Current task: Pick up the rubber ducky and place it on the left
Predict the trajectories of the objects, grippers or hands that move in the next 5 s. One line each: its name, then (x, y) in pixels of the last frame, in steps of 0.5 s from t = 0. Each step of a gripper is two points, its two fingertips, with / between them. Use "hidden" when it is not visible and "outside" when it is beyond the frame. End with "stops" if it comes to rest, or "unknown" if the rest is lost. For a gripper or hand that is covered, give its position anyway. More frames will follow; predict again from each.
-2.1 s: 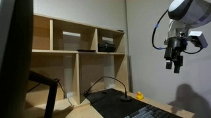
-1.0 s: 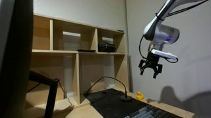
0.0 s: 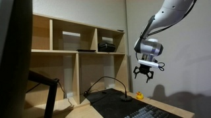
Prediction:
yellow rubber duck: (140, 96) (140, 96) (140, 96) (140, 96) (139, 96) (139, 96) (137, 90) (135, 89) (132, 91) (125, 96) (114, 104)
gripper: (147, 82)/(136, 79) (143, 89)/(135, 85) (141, 90)/(135, 86) (143, 97)/(138, 93) (140, 97)/(136, 93) (139, 96)/(138, 94) (138, 90)/(136, 89) (137, 86)/(135, 85) (134, 91)/(131, 90) (124, 97)/(121, 96) (119, 103)/(116, 102)

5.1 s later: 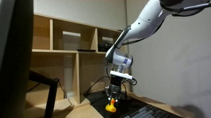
yellow rubber duck: (111, 107) (107, 111) (98, 115) (90, 117) (89, 117) (91, 117) stops
gripper: (114, 106)/(111, 105) (110, 110)/(107, 109) outside outside outside outside outside outside outside outside (95, 105)/(82, 103)

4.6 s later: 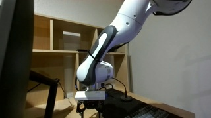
gripper: outside (96, 96)/(83, 94) (114, 73)/(101, 73) (142, 60)/(126, 60) (175, 85)/(153, 83) (176, 91)/(154, 90) (177, 111)/(154, 111) (175, 114)/(153, 113) (174, 116)/(151, 114) (178, 117)/(154, 116) (176, 116)/(152, 114)

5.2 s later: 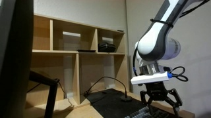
gripper: (176, 116)/(152, 114) (176, 116)/(152, 114) outside outside outside outside outside outside outside outside outside

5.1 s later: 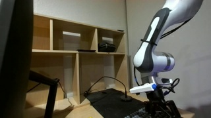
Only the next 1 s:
grey and black keyboard: (150, 114) (149, 114) (141, 116)

